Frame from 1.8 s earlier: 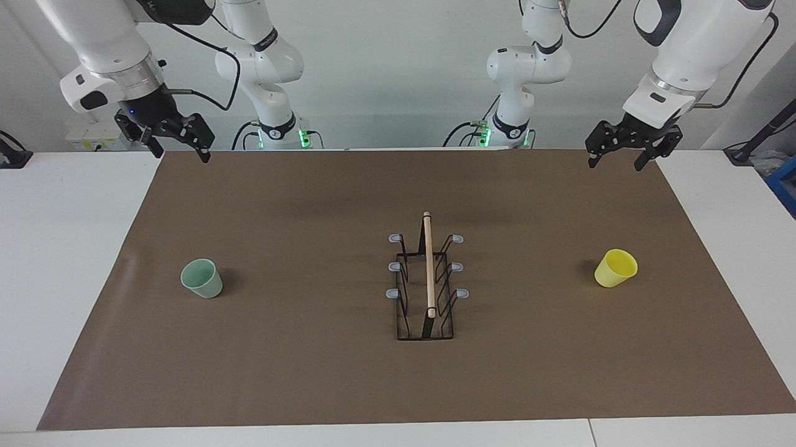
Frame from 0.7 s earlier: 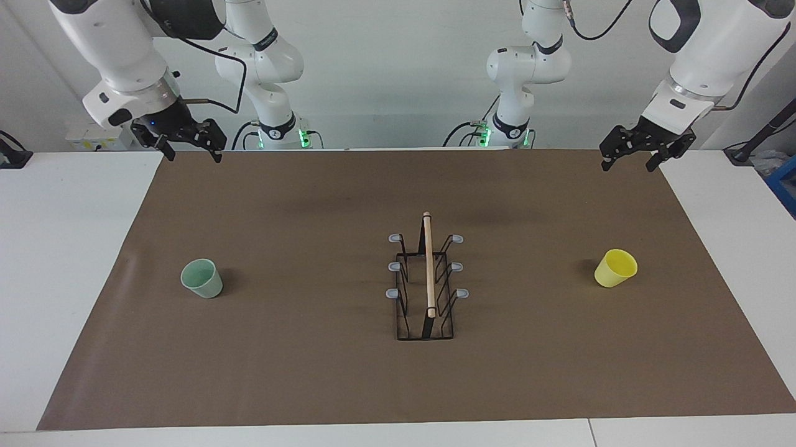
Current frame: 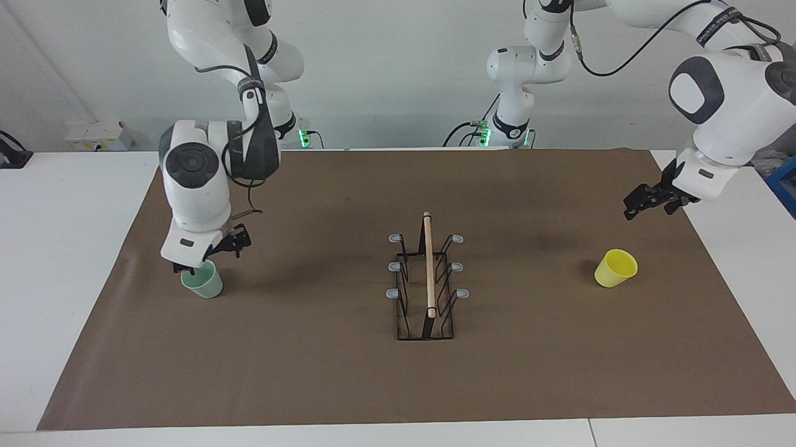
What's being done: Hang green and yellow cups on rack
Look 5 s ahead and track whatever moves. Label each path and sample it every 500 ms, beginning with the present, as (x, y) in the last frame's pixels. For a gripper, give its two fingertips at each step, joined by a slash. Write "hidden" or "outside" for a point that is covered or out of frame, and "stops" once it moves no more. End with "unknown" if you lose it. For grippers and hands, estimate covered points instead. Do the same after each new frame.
green cup: (201, 278) (201, 278) (201, 278) (201, 278) (198, 279) (198, 279) (196, 279) (192, 277) (208, 278) (239, 279) (256, 282)
robot's left gripper: (629, 215)/(667, 210) (653, 255)/(675, 240) (672, 288)/(679, 262) (678, 299)/(667, 268) (672, 295)/(652, 263) (660, 284)/(638, 254) (637, 276)/(614, 248) (626, 278)/(601, 252) (623, 284)/(597, 259) (621, 288)/(594, 262) (617, 286)/(597, 268)
robot's right gripper: (192, 268)/(233, 254) (214, 298)/(234, 269) (220, 305)/(223, 274) (212, 298)/(217, 269) (208, 299)/(212, 270) (208, 297)/(211, 269) (201, 296)/(204, 268) (194, 296)/(197, 276) (204, 297)/(213, 279) (237, 295)/(254, 278) (253, 296)/(274, 280)

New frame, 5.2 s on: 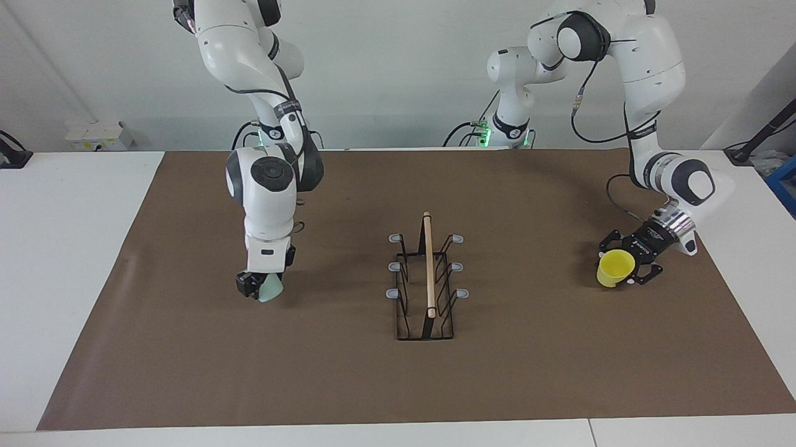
green cup: (264, 283) (276, 280) (287, 270) (315, 239) (326, 229) (346, 217) (378, 202) (386, 207) (390, 221) (392, 233) (394, 236)
yellow cup: (614, 267) (658, 251) (660, 236) (608, 228) (592, 244) (572, 258) (544, 272) (526, 267) (502, 257) (479, 237) (472, 233)
robot's left gripper: (626, 286)/(605, 268) (665, 271)/(642, 253) (660, 250)/(643, 233) (600, 243)/(607, 228) (578, 259)/(595, 247) (552, 277)/(574, 269) (527, 283)/(555, 280) (511, 284)/(539, 278) (485, 267)/(509, 262) (470, 249)/(493, 245) (464, 246)/(486, 241)
robot's right gripper: (254, 296)/(275, 281) (264, 294)/(287, 279) (287, 278)/(311, 261) (311, 257)/(335, 236) (331, 248)/(352, 222) (350, 231)/(368, 202) (384, 219)/(399, 191) (390, 228)/(404, 200) (395, 242)/(407, 216) (396, 250)/(408, 224) (395, 255)/(408, 231)

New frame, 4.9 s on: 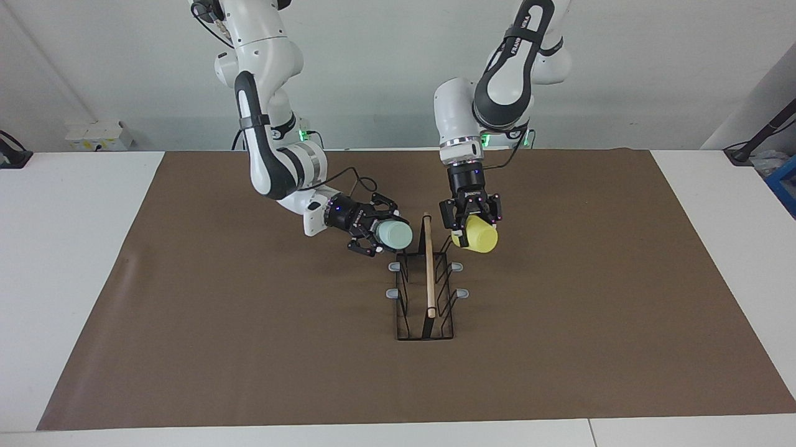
green cup: (393, 233) (399, 245) stops
yellow cup: (475, 233) (460, 230) (454, 235) (453, 248) stops
robot's left gripper: (466, 246)/(488, 242) (450, 243)/(472, 240) (443, 242)/(470, 238) (448, 241)/(478, 239) (471, 246)/(498, 244) (497, 265)/(517, 257) (532, 276)/(557, 264) (563, 272)/(598, 262) (592, 234)/(636, 230) (604, 211)/(647, 209) (613, 192)/(655, 193)
robot's right gripper: (396, 254)/(408, 230) (390, 258)/(407, 224) (366, 262)/(386, 228) (262, 263)/(287, 233) (214, 257)/(236, 226) (230, 257)/(260, 227) (209, 242)/(256, 230) (169, 174)/(219, 176) (162, 161)/(206, 167) (159, 161)/(203, 166) (151, 160)/(195, 166)

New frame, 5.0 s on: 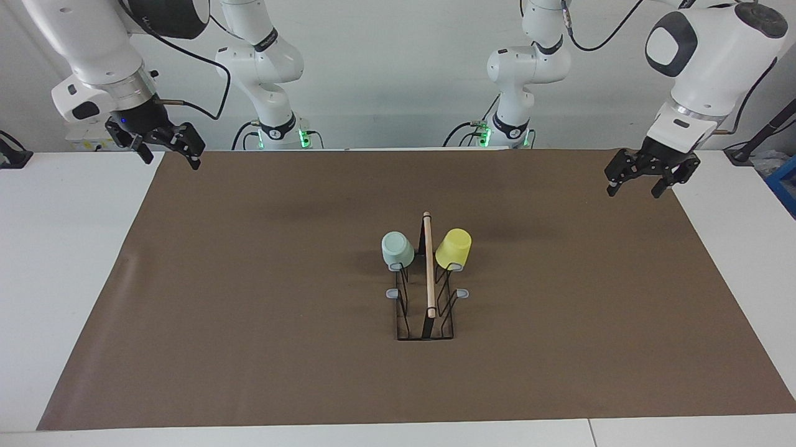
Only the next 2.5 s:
robot's left gripper: (613, 194)/(654, 195) (613, 170)/(656, 173) (617, 165)/(660, 168) (617, 163)/(659, 166) (617, 163)/(659, 165) (610, 163)/(652, 166)

